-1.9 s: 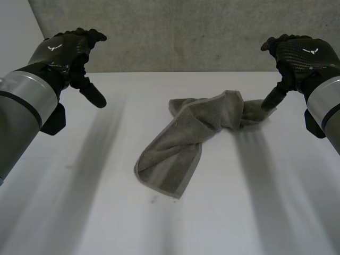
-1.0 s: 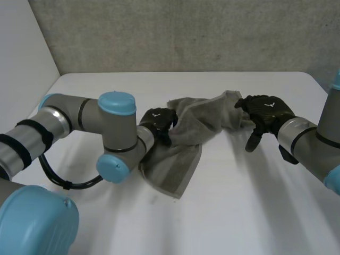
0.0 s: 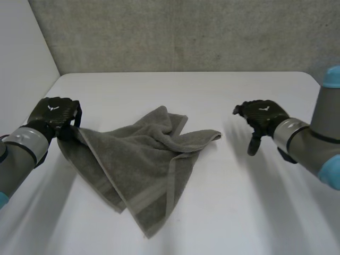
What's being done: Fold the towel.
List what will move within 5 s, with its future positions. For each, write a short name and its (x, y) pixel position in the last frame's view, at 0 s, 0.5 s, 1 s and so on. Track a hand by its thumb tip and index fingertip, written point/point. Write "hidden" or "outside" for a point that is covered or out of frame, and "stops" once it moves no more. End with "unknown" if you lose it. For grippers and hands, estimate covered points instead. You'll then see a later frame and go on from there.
gray towel: (144, 161) (144, 161) (144, 161) (144, 161) (144, 159) (158, 155) (171, 155) (178, 144) (185, 126) (186, 150) (214, 77)
left hand: (71, 137)/(77, 126) (80, 143)/(86, 133) (85, 146)/(90, 134) (85, 147)/(91, 135) (89, 151)/(95, 139) (112, 176)/(126, 142) (112, 200)/(129, 155) (93, 169)/(106, 136) (71, 106)/(81, 88) (83, 110)/(90, 105) outside
right hand: (251, 154)/(234, 113) (185, 210)/(154, 169) (164, 243)/(129, 211) (159, 228)/(131, 203) (160, 202)/(140, 181) (232, 157)/(219, 138) (279, 144)/(271, 129) (297, 125)/(288, 111) (320, 96)/(309, 82) (312, 103)/(298, 91) outside

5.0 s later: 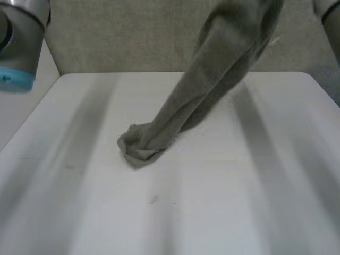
gray towel: (214, 77) (200, 123) (208, 133) (206, 140) (194, 150) (194, 151) (192, 150) (175, 151) (156, 163) (163, 170) (167, 166)
left hand: outside (107, 133)/(116, 98) (133, 156)/(147, 123) (110, 186)/(123, 171) (112, 182)/(138, 137) (123, 180)/(138, 146) (123, 167)/(132, 144) (90, 131)/(100, 116) (62, 122)/(75, 107) (75, 149)/(87, 134) (75, 151)/(88, 135)
right hand: outside (268, 76)/(258, 60) (295, 113)/(282, 96) (296, 126)/(285, 108) (292, 133)/(279, 116) (291, 140)/(278, 124) (297, 132)/(284, 115) (309, 113)/(296, 96) outside (278, 169)/(263, 143) (295, 158)/(279, 137)

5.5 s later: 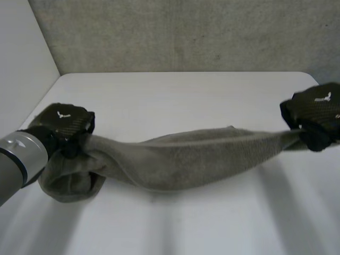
gray towel: (170, 162) (178, 89) (182, 102) (183, 135) (181, 137) (180, 138) (190, 149) (195, 152) stops
left hand: (74, 154)/(88, 135) (88, 65)/(98, 50) (99, 121)/(106, 106) (96, 171)/(106, 154) (84, 174)/(93, 157) (81, 178)/(91, 164) (61, 185)/(77, 165) (73, 164)/(87, 146) (99, 133)/(109, 115) (101, 134)/(114, 97) (97, 142)/(109, 100)
right hand: (312, 146)/(295, 130) (294, 36)/(283, 28) (268, 112)/(257, 97) (284, 165)/(275, 150) (286, 166)/(276, 151) (287, 166)/(277, 151) (324, 160)/(313, 145) (318, 147)/(307, 132) (289, 129)/(279, 110) (287, 119)/(278, 84) (293, 140)/(283, 112)

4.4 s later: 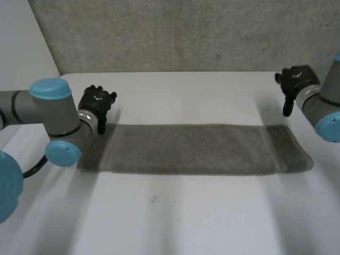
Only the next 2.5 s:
gray towel: (194, 149) (194, 149) (194, 149) (198, 151) (207, 154) (215, 157)
left hand: (101, 132)/(115, 96) (98, 141)/(110, 99) (94, 149)/(105, 103) (92, 152)/(103, 102) (93, 146)/(103, 94) (93, 141)/(103, 87)
right hand: (286, 114)/(277, 79) (292, 136)/(282, 106) (298, 158)/(288, 134) (280, 171)/(268, 150) (227, 171)/(213, 147) (174, 171)/(158, 145)

